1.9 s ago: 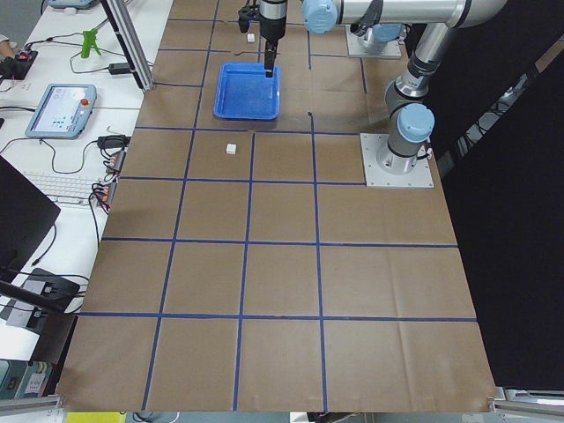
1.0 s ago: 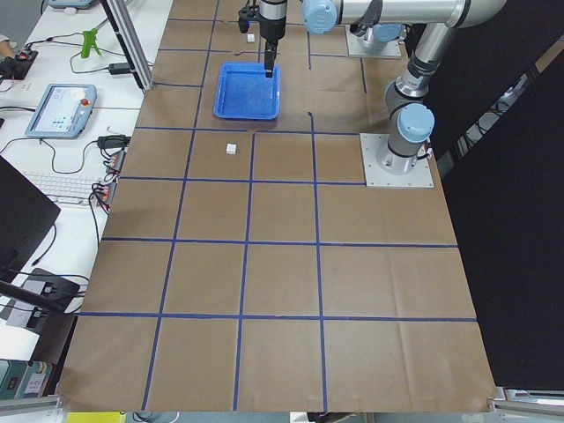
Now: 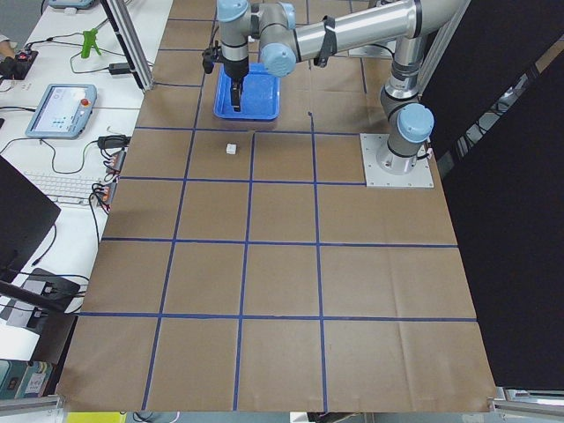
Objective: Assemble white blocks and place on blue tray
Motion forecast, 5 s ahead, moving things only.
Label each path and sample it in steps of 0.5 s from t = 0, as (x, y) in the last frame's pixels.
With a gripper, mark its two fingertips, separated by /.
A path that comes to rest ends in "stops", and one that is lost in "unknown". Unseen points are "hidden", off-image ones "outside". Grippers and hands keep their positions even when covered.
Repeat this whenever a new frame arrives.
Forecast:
small white block: (231, 149) (231, 149) (231, 149) (232, 149) (233, 139) (236, 120) (239, 102) (244, 93) (247, 91) stops
right gripper: (237, 111)/(237, 100) (223, 137)/(223, 125) (221, 149)/(222, 138) (227, 152)/(229, 143) (230, 143)/(234, 135) (233, 124)/(238, 117) (236, 105)/(242, 99) (240, 94)/(248, 90) (243, 91)/(252, 88) (244, 92)/(254, 90) (245, 86)/(258, 85)
left gripper: outside outside outside outside outside outside (231, 15)/(252, 15) (237, 29)/(258, 29) (242, 35)/(258, 35) stops

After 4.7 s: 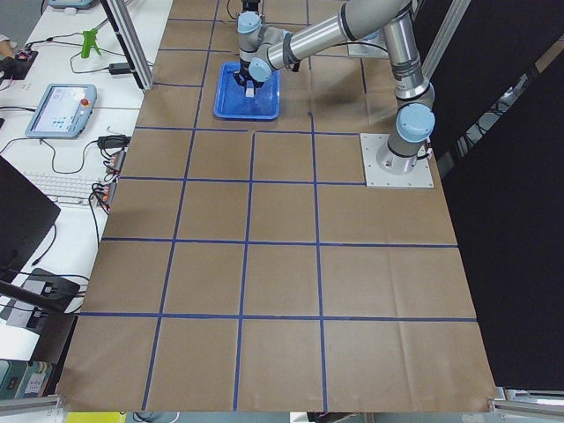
small white block: hidden hidden hidden (246, 26) (245, 41) (243, 60) (243, 76) (247, 82) (251, 87) stops
right gripper: (245, 92)/(255, 91) (245, 82)/(260, 81) (246, 72)/(265, 72) (246, 63)/(271, 63) (253, 62)/(271, 60) (261, 63)/(271, 58) (268, 64)/(272, 55) (272, 64)/(274, 55) stops
left gripper: (247, 37)/(255, 37) (245, 33)/(253, 33) (243, 29)/(252, 29) (242, 24)/(250, 24) (241, 39)/(249, 39) (240, 57)/(248, 57) (239, 74)/(248, 74) (243, 80)/(252, 80) (247, 86)/(256, 86) stops

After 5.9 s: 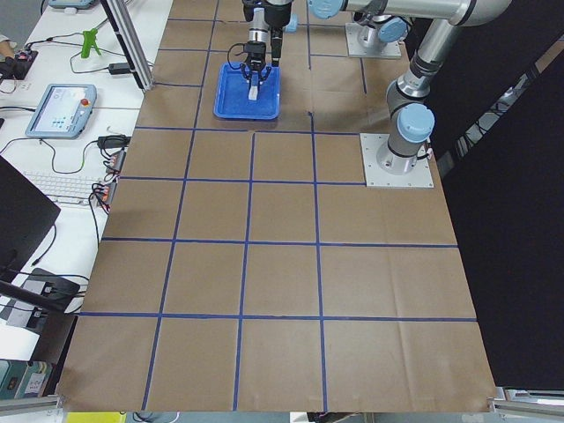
left gripper: (249, 88)/(259, 88) (249, 88)/(259, 88) (249, 89)/(259, 89) (249, 89)/(259, 89) (249, 88)/(259, 89) (248, 87)/(260, 88) (247, 87)/(260, 87) (243, 66)/(257, 67) (237, 38)/(254, 39) (234, 19)/(251, 21) outside

